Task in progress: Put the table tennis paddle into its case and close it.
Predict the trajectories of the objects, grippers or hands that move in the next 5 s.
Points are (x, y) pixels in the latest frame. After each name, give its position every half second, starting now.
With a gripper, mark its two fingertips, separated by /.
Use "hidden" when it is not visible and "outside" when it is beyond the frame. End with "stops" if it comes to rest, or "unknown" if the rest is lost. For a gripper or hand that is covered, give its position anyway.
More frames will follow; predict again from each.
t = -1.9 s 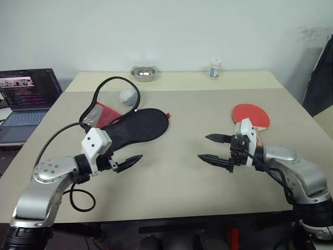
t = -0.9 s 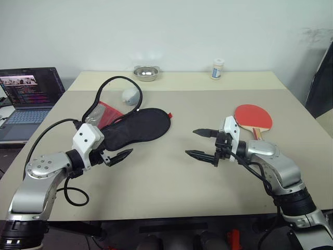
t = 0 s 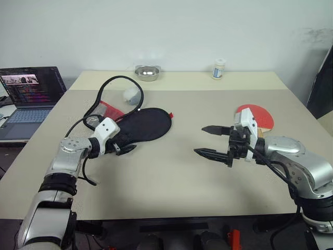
red and black paddle case: (125, 118) (126, 118) (144, 120) (167, 122) (175, 124) (177, 125) (173, 124) (178, 128) (185, 129) stops
blue and white plush zipper charm: (131, 96) (131, 96) (141, 101) (152, 107) (156, 110) (157, 109) (152, 110) (155, 111) (160, 113) stops
left gripper: (129, 135)/(137, 146) (126, 143)/(131, 149) (149, 143)/(151, 146) (177, 140)/(179, 144) (173, 135)/(177, 142) (148, 131)/(153, 143) (146, 128)/(151, 140) (148, 128)/(153, 140) (151, 129)/(157, 141) (154, 126)/(160, 138) (163, 116)/(170, 129)
right gripper: (201, 129)/(194, 150) (206, 122)/(197, 142) (214, 124)/(205, 143) (224, 128)/(214, 146) (225, 131)/(213, 143) (214, 140)/(198, 144) (190, 141)/(180, 145) (208, 141)/(206, 143) (220, 134)/(216, 136) (234, 125)/(224, 128) (263, 121)/(248, 127)

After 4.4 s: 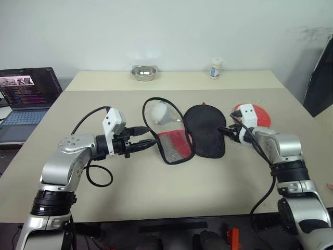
red table tennis paddle: (253, 122) (253, 122) (251, 120) (250, 116) (210, 114) (208, 118) (206, 122) stops
red and black paddle case: (185, 131) (185, 131) (185, 131) (185, 131) (185, 131) (185, 131) (185, 131) (185, 131) (186, 131) (195, 129) (207, 129)
left gripper: (151, 129)/(158, 141) (163, 116)/(170, 129) (163, 116)/(170, 129) (162, 116)/(169, 129) (147, 122)/(153, 136) (146, 120)/(153, 133) (145, 119)/(151, 132) (139, 123)/(146, 135) (140, 129)/(146, 136) (176, 126)/(178, 129) (196, 124)/(198, 126)
right gripper: (227, 127)/(217, 129) (263, 120)/(248, 126) (261, 126)/(249, 129) (259, 129)/(250, 130) (221, 132)/(213, 133) (217, 134)/(210, 136) (216, 135)/(206, 136) (221, 130)/(206, 135) (229, 123)/(215, 138) (239, 121)/(228, 141) (244, 121)/(230, 134)

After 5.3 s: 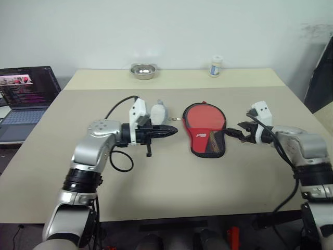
red table tennis paddle: (207, 124) (205, 124) (199, 126) (185, 136) (187, 157) (192, 159) (197, 160) stops
red and black paddle case: (206, 129) (204, 129) (199, 130) (182, 142) (185, 164) (192, 166) (198, 169) stops
blue and white plush zipper charm: (160, 113) (158, 114) (156, 115) (155, 117) (160, 120) (160, 125) (159, 130) (159, 130) (160, 130) (161, 129) (163, 129)
left gripper: (176, 129)/(178, 131) (161, 124)/(162, 127) (155, 127)/(156, 129) (156, 145)/(158, 147) (157, 173)/(158, 175) (158, 174)/(159, 176) (159, 174)/(160, 177) (156, 168)/(158, 170) (152, 143)/(157, 150) (150, 117)/(162, 131) (160, 124)/(169, 134)
right gripper: (237, 124)/(222, 130) (224, 128)/(215, 132) (210, 135)/(207, 137) (192, 147)/(189, 149) (200, 170)/(197, 173) (208, 171)/(206, 174) (217, 173)/(214, 176) (218, 146)/(212, 159) (202, 135)/(194, 152) (192, 147)/(182, 162) (190, 149)/(180, 165)

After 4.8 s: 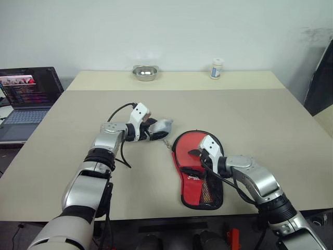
blue and white plush zipper charm: (161, 128) (165, 130) (176, 120) (200, 117) (218, 124) (214, 123) (204, 112) stops
left gripper: (159, 121)/(169, 133) (162, 128)/(169, 135) (174, 117)/(178, 123) (198, 116)/(201, 121) (215, 123)/(217, 128) (211, 115)/(217, 130) (200, 104)/(213, 118) (181, 106)/(193, 118) (180, 106)/(193, 119) (179, 106)/(192, 119) (151, 99)/(162, 115)
right gripper: (187, 152)/(179, 169) (195, 144)/(183, 158) (196, 148)/(185, 163) (196, 152)/(185, 168) (195, 153)/(184, 168) (191, 152)/(179, 167) (196, 150)/(183, 165) (207, 145)/(195, 160) (212, 140)/(199, 153) (216, 134)/(203, 145) (219, 122)/(207, 130)

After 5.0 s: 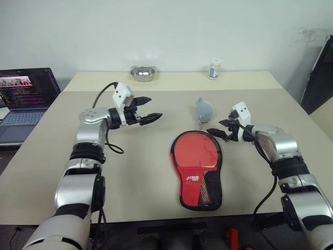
red table tennis paddle: (196, 160) (196, 160) (194, 166) (192, 167) (194, 167) (195, 166) (195, 166) (195, 166) (195, 166) (196, 166) (200, 168)
red and black paddle case: (197, 168) (197, 168) (194, 174) (192, 176) (194, 175) (196, 174) (196, 174) (196, 174) (196, 174) (196, 175) (200, 176)
blue and white plush zipper charm: (204, 111) (204, 111) (201, 114) (200, 117) (202, 117) (203, 117) (203, 117) (203, 117) (203, 117) (203, 118) (218, 121)
left gripper: (151, 99)/(162, 115) (150, 101)/(161, 117) (153, 102)/(164, 118) (153, 103)/(165, 119) (159, 111)/(169, 128) (164, 118)/(173, 136) (193, 137)/(200, 157) (197, 141)/(204, 160) (197, 141)/(205, 160) (198, 142)/(206, 160) (201, 143)/(209, 160)
right gripper: (219, 122)/(207, 130) (206, 133)/(198, 140) (203, 139)/(200, 142) (200, 142)/(197, 145) (207, 136)/(203, 140) (214, 129)/(210, 136) (225, 117)/(217, 124) (215, 105)/(202, 113) (208, 108)/(198, 115) (202, 113)/(197, 118) (218, 117)/(213, 122)

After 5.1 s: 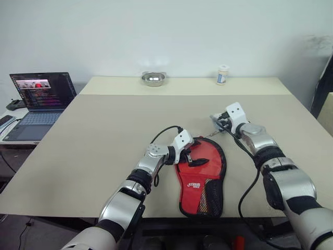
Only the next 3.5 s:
red table tennis paddle: (200, 168) (206, 169) (209, 171) (214, 174) (215, 174) (215, 174) (213, 172) (211, 170)
red and black paddle case: (201, 177) (206, 178) (209, 180) (214, 183) (215, 184) (215, 184) (214, 182) (212, 180)
blue and white plush zipper charm: (221, 122) (240, 144) (249, 181) (254, 210) (246, 238) (238, 243) hidden (229, 242)
left gripper: (201, 143)/(209, 160) (207, 144)/(215, 162) (210, 147)/(218, 166) (215, 150)/(224, 168) (216, 150)/(225, 168) (216, 149)/(224, 167) (197, 144)/(206, 162) (165, 136)/(175, 155)
right gripper: (221, 118)/(216, 123) (243, 143)/(238, 148) (253, 177)/(249, 183) (261, 210)/(257, 220) (256, 236)/(251, 245) (252, 228)/(252, 247) (248, 180)/(246, 198) (237, 142)/(231, 155)

